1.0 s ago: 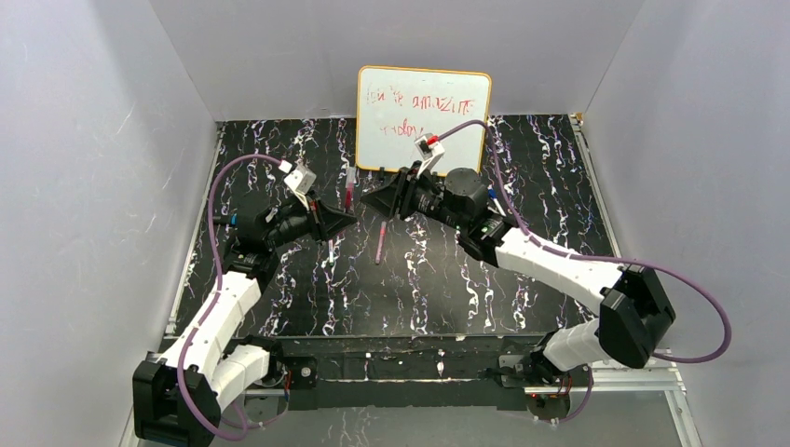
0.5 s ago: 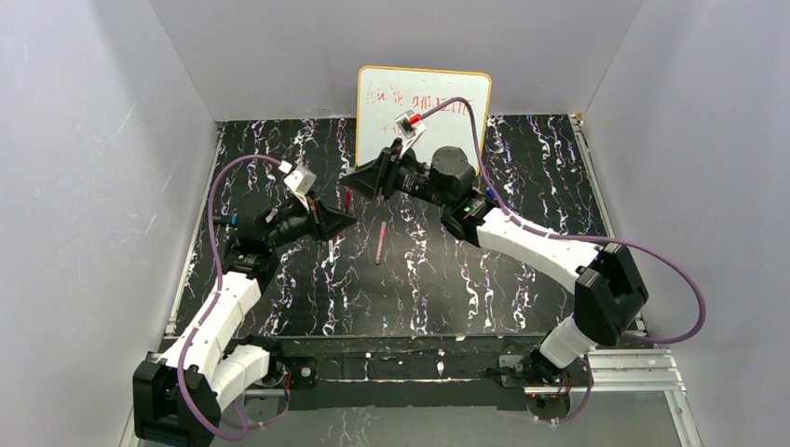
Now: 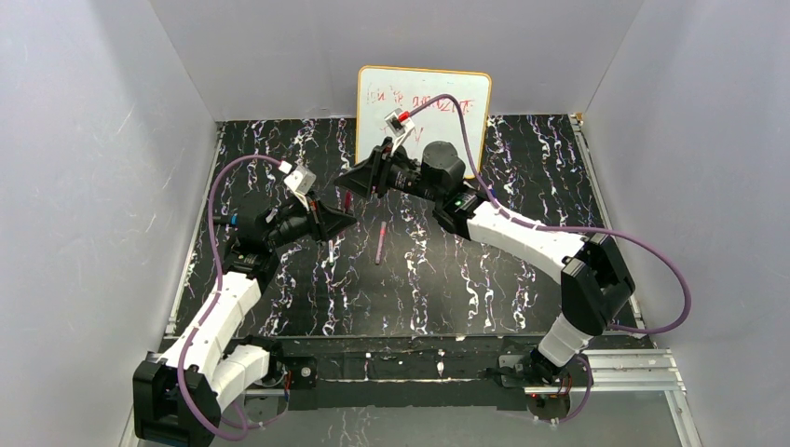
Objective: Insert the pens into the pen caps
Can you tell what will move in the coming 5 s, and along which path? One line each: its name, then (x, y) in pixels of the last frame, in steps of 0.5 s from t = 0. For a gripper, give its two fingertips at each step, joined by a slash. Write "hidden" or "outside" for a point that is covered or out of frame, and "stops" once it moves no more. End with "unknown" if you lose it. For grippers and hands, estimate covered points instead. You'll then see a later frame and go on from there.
red pen with clear cap: (348, 195) (349, 194) (351, 190) (351, 187) (351, 191) (351, 193) (351, 193) (352, 189) (354, 182) stops
robot's left gripper: (354, 216)/(356, 217) (355, 217)/(356, 218) (356, 206)/(358, 207) (357, 204)/(358, 205) (355, 208)/(357, 209) (355, 209)/(356, 210) (355, 209)/(356, 210) (357, 198)/(359, 199) stops
robot's right gripper: (335, 178)/(343, 171) (340, 175)/(340, 175) (345, 166)/(346, 166) (345, 164)/(346, 164) (345, 170)/(345, 169) (345, 171)/(345, 171) (345, 171)/(345, 170) (347, 162)/(347, 161) stops

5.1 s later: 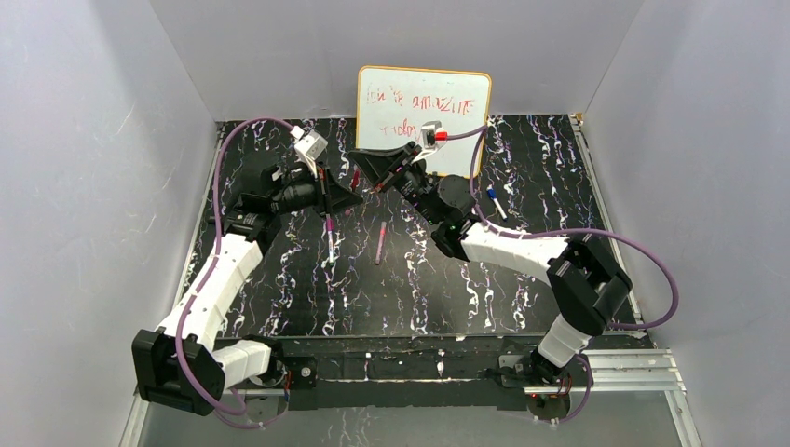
red pen with clear cap: (355, 180) (356, 178) (356, 179) (348, 194) (342, 211) (348, 221) (342, 206) (355, 212) (356, 236) (353, 242) (352, 246)
robot's left gripper: (360, 192)/(361, 193) (361, 190)/(362, 191) (361, 190)/(362, 190) (355, 206)/(356, 207) (349, 221)/(350, 222) (355, 232)/(356, 233) (343, 226)/(345, 227) (358, 235)/(360, 235) (348, 248)/(350, 247) (349, 253)/(354, 252) (338, 250)/(372, 245)
robot's right gripper: (349, 160)/(349, 159) (349, 158)/(349, 158) (349, 159)/(349, 159) (340, 174)/(341, 174) (330, 190)/(330, 190) (349, 201)/(351, 200) (401, 167)/(419, 163) (423, 197)/(442, 193) (445, 206)/(465, 202) (445, 212)/(466, 208) (441, 216)/(465, 212)

